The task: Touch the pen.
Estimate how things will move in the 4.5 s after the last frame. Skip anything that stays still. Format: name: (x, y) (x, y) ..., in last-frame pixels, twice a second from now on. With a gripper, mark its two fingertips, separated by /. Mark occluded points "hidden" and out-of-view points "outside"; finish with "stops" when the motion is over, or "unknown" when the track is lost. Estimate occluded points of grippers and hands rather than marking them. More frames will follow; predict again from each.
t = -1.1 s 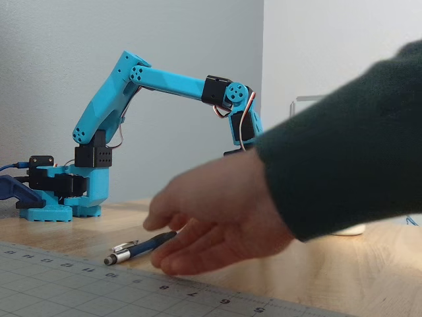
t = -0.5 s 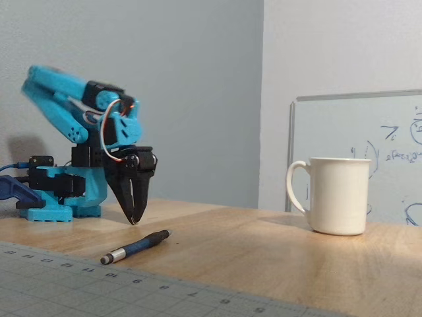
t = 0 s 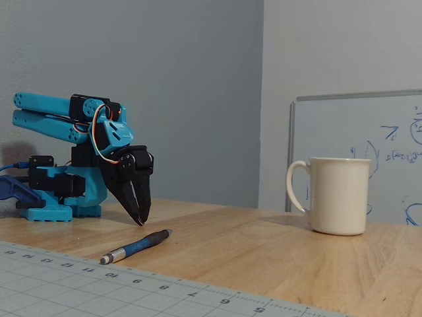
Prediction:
black robot gripper: (140, 225)/(144, 223) (140, 225)/(144, 223) (140, 225)/(144, 223) (140, 225)/(144, 223) (147, 214)/(150, 212) (151, 201)/(154, 199) (139, 213)/(142, 211) (150, 224)/(153, 223) (149, 232)/(152, 231) (149, 234)/(152, 232)

